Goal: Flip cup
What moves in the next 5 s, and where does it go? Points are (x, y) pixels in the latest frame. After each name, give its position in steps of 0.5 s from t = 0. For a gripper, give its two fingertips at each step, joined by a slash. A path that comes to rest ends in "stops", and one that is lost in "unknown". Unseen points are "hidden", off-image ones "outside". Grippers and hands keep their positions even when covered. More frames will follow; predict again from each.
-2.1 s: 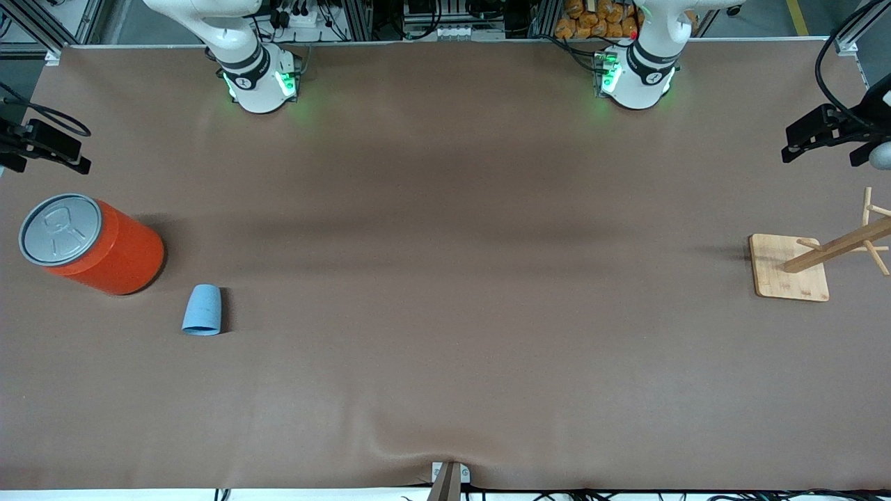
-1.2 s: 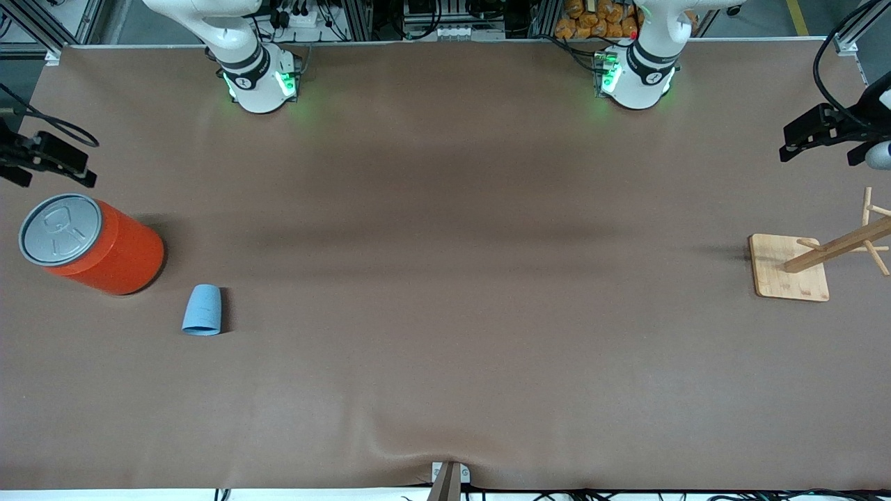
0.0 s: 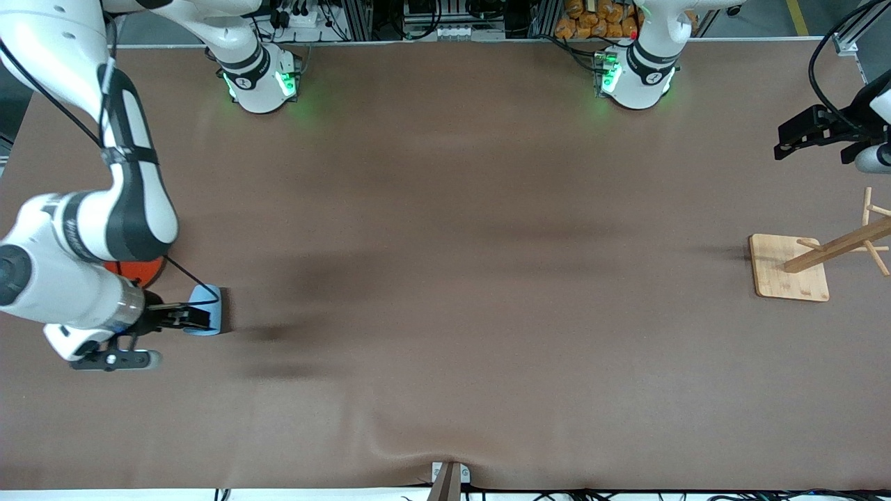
light blue cup: (203, 310) (203, 310) (203, 310) (204, 311) (231, 323) (282, 320) (370, 296) (411, 282) stops
robot's right gripper: (175, 335)/(217, 333) (195, 320)/(233, 315) (186, 321)/(222, 313) (198, 319)/(232, 311) (206, 332)/(234, 322) (279, 327)/(300, 304) (368, 307)/(378, 278) (405, 299)/(406, 270) (418, 288)/(416, 260) stops

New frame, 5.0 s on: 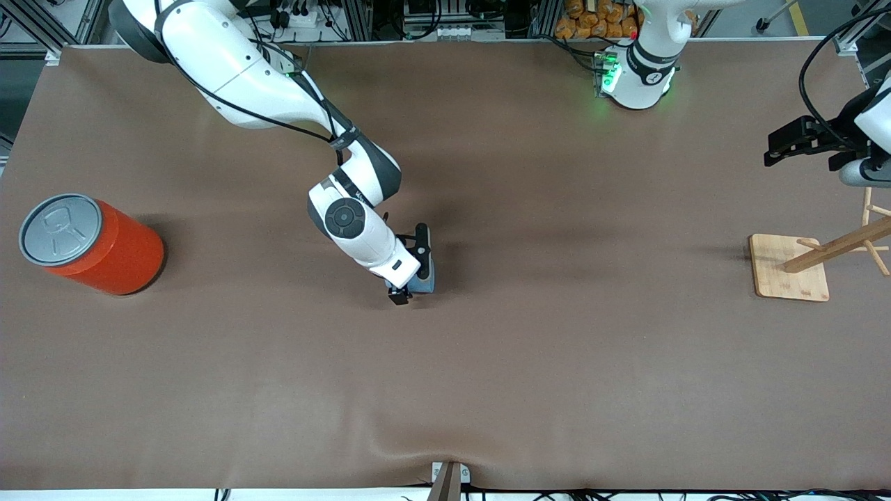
robot's left gripper: (768, 159)/(828, 161) (746, 169)/(802, 174) (684, 211)/(722, 219) (624, 255)/(648, 259) (548, 270)/(569, 274) (498, 274)/(518, 276) (454, 280)/(473, 280) (442, 285)/(459, 283) (425, 286)/(443, 284) (414, 282)/(433, 281) (415, 282)/(419, 283)
robot's right gripper: (414, 294)/(412, 259) (406, 296)/(404, 260) (392, 294)/(396, 255) (333, 305)/(352, 265) (231, 285)/(267, 249) (99, 231)/(151, 210) (40, 186)/(98, 183) (29, 163)/(86, 166) (20, 162)/(77, 166) (26, 169)/(83, 173) (20, 171)/(75, 177)

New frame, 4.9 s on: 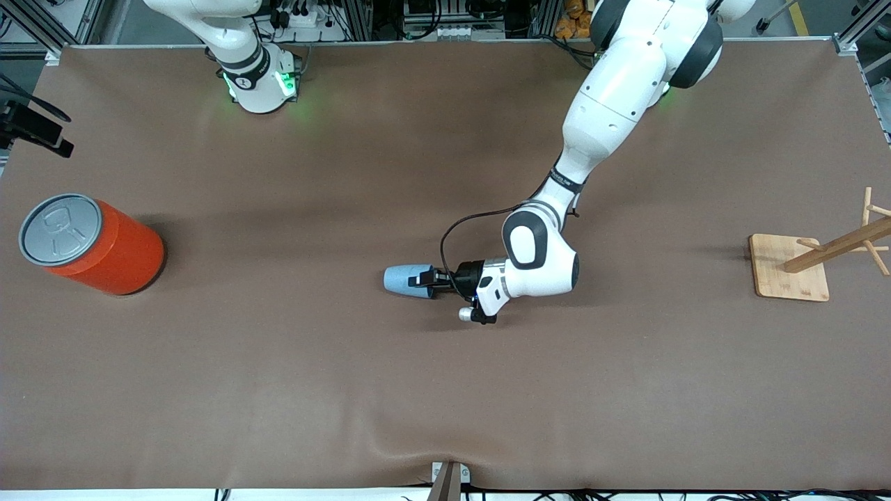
light blue cup: (409, 281) (423, 284) (438, 288) hidden (659, 264) stops
robot's left gripper: (413, 281)/(421, 282) (416, 287)/(417, 288) (433, 287)/(435, 288) (534, 284)/(536, 284) (622, 262)/(625, 262) (649, 255)/(651, 255) (649, 260)/(651, 261) (641, 263)/(663, 265) (644, 254)/(686, 257) (671, 248)/(721, 251) (682, 250)/(733, 252)
robot's right gripper: (21, 171)/(77, 176) (19, 172)/(74, 179) (16, 177)/(72, 184) (22, 180)/(77, 186) (24, 181)/(79, 187) (26, 182)/(81, 188) (26, 182)/(81, 188) (26, 182)/(81, 188) (26, 182)/(81, 188) (30, 184)/(85, 189) (43, 187)/(98, 191)

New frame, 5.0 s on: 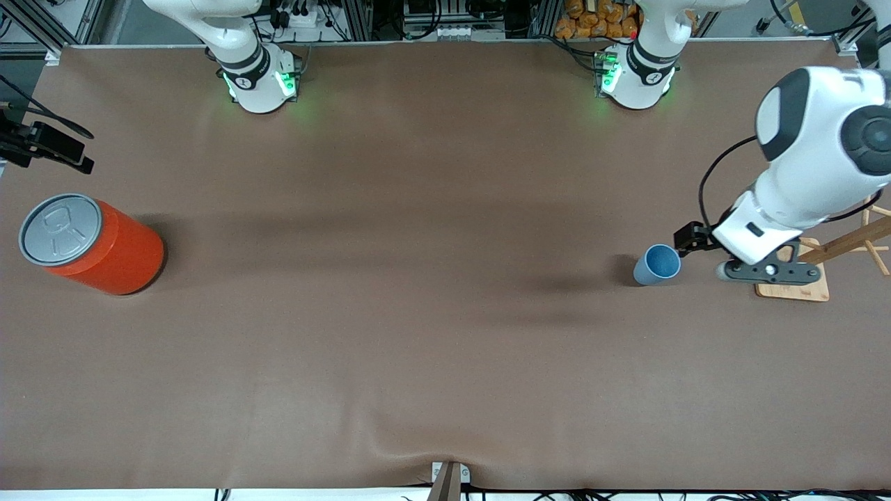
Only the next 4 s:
robot's left gripper: (684, 250)/(735, 251) (730, 210)/(789, 209) (780, 133)/(844, 130) (774, 167)/(837, 164) (778, 168)/(842, 166) (774, 167)/(837, 166) stops

